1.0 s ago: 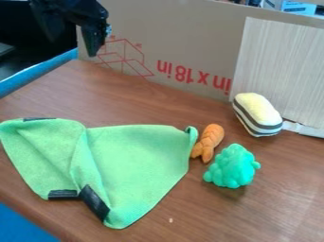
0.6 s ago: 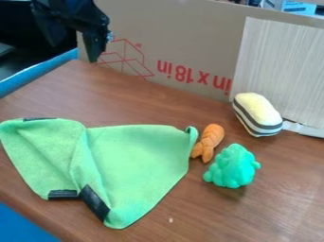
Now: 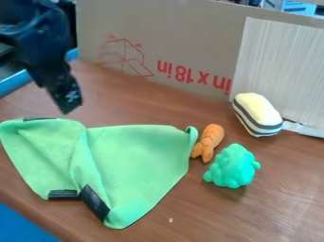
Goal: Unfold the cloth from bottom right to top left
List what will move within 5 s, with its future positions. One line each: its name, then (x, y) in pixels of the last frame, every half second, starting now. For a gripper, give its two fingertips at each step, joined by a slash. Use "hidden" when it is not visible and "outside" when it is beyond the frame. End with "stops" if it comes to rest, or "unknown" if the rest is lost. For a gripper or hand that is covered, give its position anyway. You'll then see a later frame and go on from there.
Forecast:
green cloth: (102, 165) (102, 165) (102, 165) (102, 165) (102, 165) (101, 163) (100, 161) (97, 155) (95, 149) (95, 141) (96, 131)
black robot gripper: (41, 87)/(66, 113) (33, 130)/(43, 155) (64, 173)/(58, 206) (76, 190)/(65, 226) (89, 198)/(75, 234) (100, 191)/(92, 218) (98, 194)/(95, 203) (93, 152)/(93, 159) (88, 110)/(91, 115) (89, 89)/(93, 92) (95, 60)/(100, 62)

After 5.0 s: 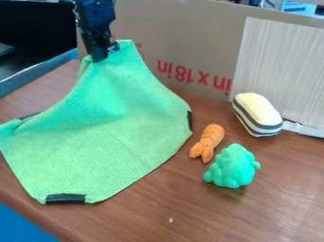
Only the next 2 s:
green cloth: (96, 131) (97, 126) (97, 122) (96, 123) (95, 127)
black robot gripper: (95, 60)/(100, 62) (97, 57)/(102, 59) (99, 55)/(104, 57) (96, 49)/(105, 56) (90, 40)/(105, 56)

